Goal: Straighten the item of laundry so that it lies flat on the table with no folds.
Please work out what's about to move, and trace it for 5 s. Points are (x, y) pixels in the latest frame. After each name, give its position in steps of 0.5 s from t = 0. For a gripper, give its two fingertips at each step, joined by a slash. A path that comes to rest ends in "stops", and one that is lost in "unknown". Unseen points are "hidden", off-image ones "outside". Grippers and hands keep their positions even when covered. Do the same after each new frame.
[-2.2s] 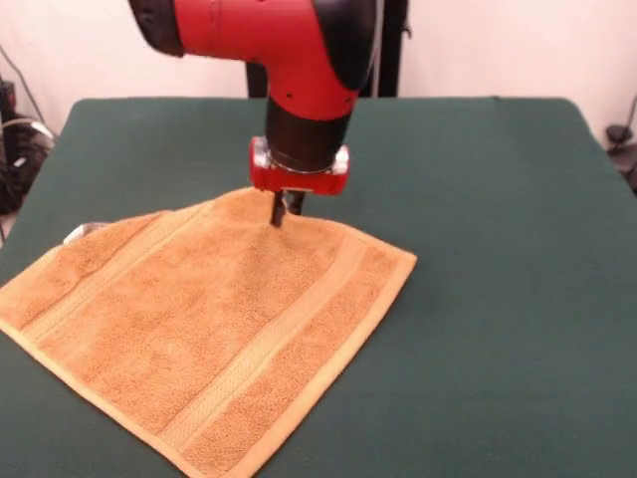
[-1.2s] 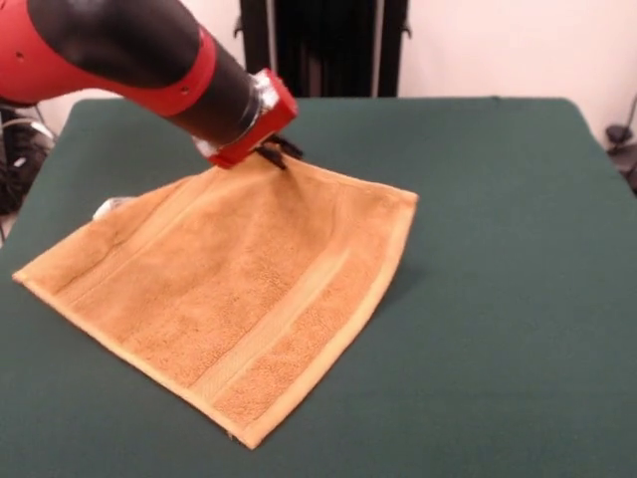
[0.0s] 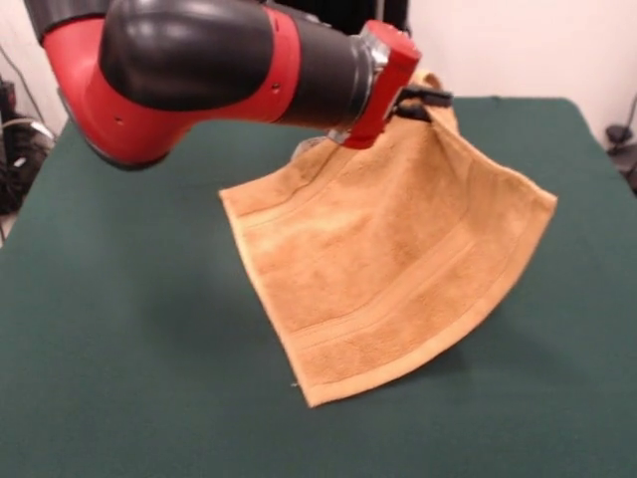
orange towel: (382, 241) (434, 225) (493, 235) (562, 254) (613, 238) (622, 221) (617, 211) (621, 211) (631, 209) hidden hidden
gripper: (446, 105)/(446, 105) (493, 78)/(493, 78) (559, 99)/(559, 99) outside outside outside outside outside outside outside outside

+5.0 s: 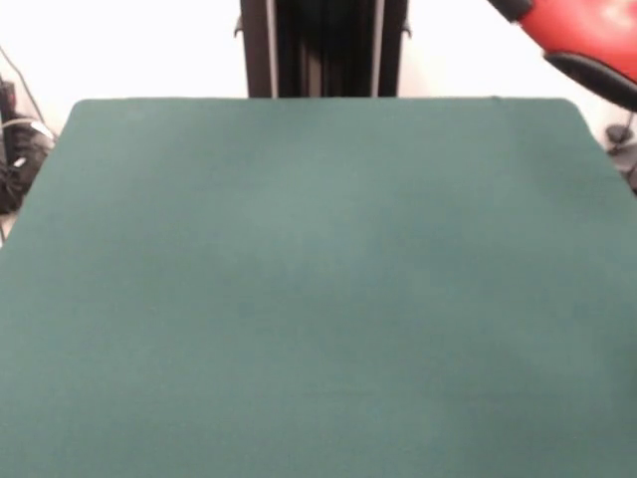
orange towel: hidden hidden (628, 236) (620, 248) (605, 259) (583, 271) (547, 284) (468, 296) (349, 303) (193, 293) (182, 293)
gripper: outside outside outside outside (574, 191)/(574, 191) (495, 216)/(495, 216) (428, 255)/(428, 255) (355, 279)/(355, 279) (222, 274)/(222, 274) (83, 252)/(83, 252) (61, 256)/(61, 256)

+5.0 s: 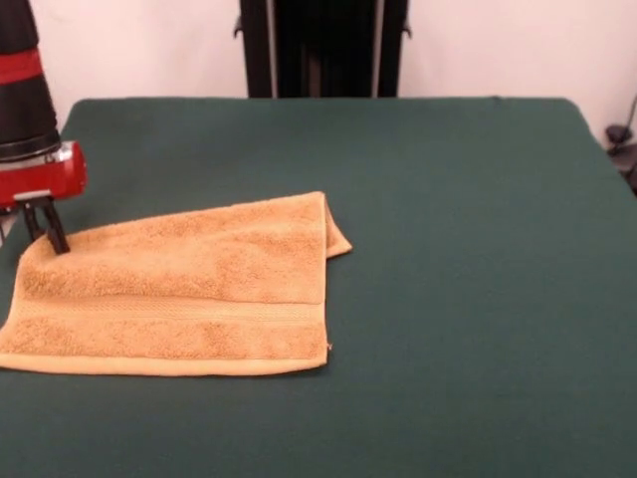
gripper: (61, 256)/(61, 256) (62, 258)/(22, 265) (62, 258)/(22, 265) (69, 241)/(29, 250) (80, 221)/(41, 231) (130, 244)/(90, 257) (163, 274)/(119, 289) (223, 311)/(181, 327) (300, 317)/(264, 337) (286, 323)/(284, 324) (285, 324)/(285, 324)

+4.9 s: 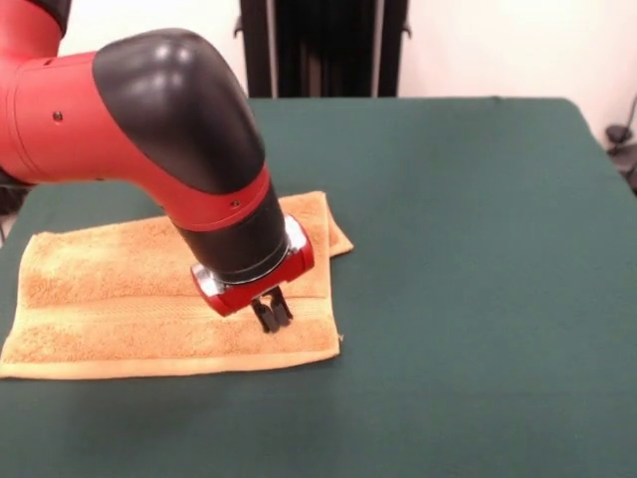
orange towel: (185, 292) (185, 294) (182, 311) (182, 353) (183, 377) (184, 388) stops
gripper: (285, 324)/(285, 324) (279, 326)/(279, 326) (272, 352)/(272, 352) (248, 420)/(248, 420) (246, 474)/(246, 474) outside (271, 460)/(271, 460) (306, 407)/(306, 407) (332, 402)/(332, 402) (340, 418)/(340, 418) (339, 417)/(339, 417)

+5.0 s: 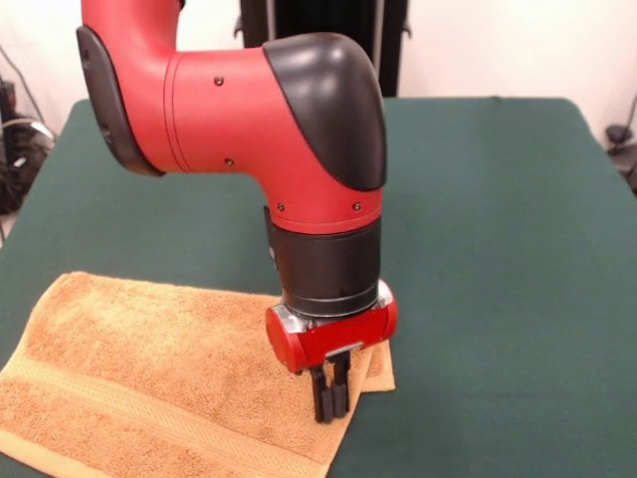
gripper: (339, 418)/(339, 418) (336, 402)/(336, 402) (331, 389)/(331, 389) (338, 389)/(338, 389) (344, 376)/(344, 376) (350, 364)/(350, 364) (357, 356)/(357, 356) (394, 345)/(352, 361) (374, 360)/(374, 360) (392, 363)/(392, 363) (409, 359)/(409, 359)

